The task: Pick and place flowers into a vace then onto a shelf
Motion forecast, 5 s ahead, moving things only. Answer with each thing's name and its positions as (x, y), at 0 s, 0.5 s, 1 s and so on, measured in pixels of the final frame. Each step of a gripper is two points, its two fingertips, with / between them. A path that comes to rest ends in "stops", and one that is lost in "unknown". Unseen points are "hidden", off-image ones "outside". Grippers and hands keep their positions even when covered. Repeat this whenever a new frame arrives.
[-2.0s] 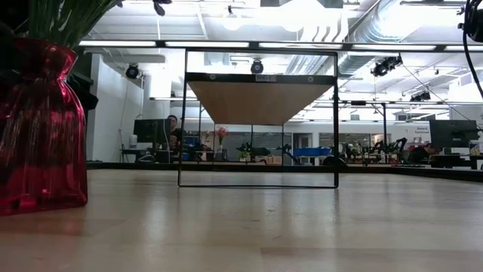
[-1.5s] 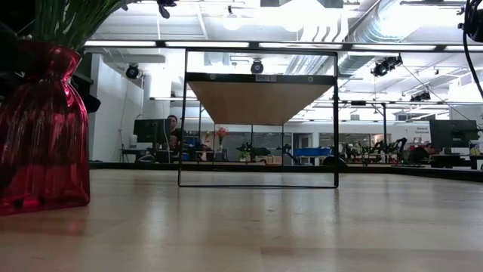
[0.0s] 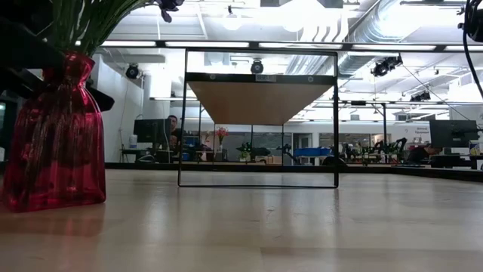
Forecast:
red glass vase: (59, 134) (61, 132) (59, 107) (70, 69) (146, 41) (222, 13) (260, 26) (259, 56) (256, 83) (254, 91) (254, 92)
bouquet of purple flowers: (89, 14) (120, 14) (139, 8) (147, 0) hidden hidden hidden (241, 14) (246, 32) (246, 43) (249, 40)
left gripper: (64, 61)/(113, 103) (89, 63)/(120, 92) (97, 38)/(125, 64) (94, 4)/(127, 32) outside outside (276, 25)/(262, 28) (268, 39)/(254, 42) (268, 64)/(253, 66) (263, 75)/(250, 77) (266, 76)/(252, 78)

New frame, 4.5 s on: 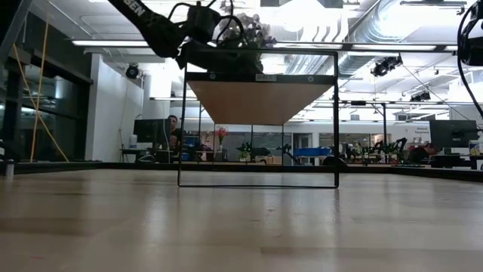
bouquet of purple flowers: (246, 43) (249, 40) (249, 39) (247, 36) (245, 35) stops
left gripper: (263, 75)/(250, 77) (266, 76)/(252, 78) (266, 76)/(252, 79) (263, 75)/(249, 77) (261, 74)/(246, 77) (260, 75)/(244, 77) (259, 76)/(242, 78) (261, 77)/(229, 78) (254, 77)/(219, 79) (255, 70)/(236, 74) outside

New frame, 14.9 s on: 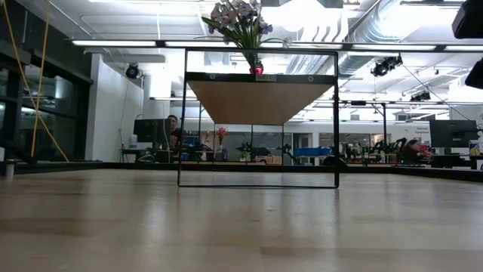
left gripper: outside outside outside outside outside outside (316, 13)/(310, 14) outside outside (461, 33)/(457, 36) (481, 54)/(481, 58)

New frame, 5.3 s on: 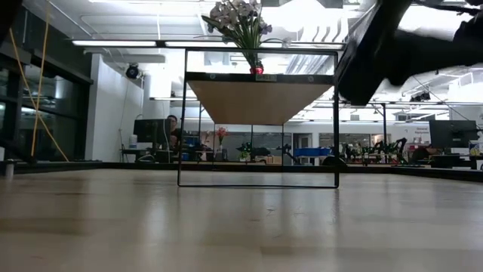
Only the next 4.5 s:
left gripper: (481, 48)/(481, 54) (481, 61)/(481, 66) (481, 75)/(481, 78) (481, 84)/(481, 87) (481, 87)/(481, 90) (481, 91)/(481, 94) (481, 90)/(481, 93) (481, 96)/(477, 99) (476, 107)/(470, 109) (470, 117)/(463, 120)

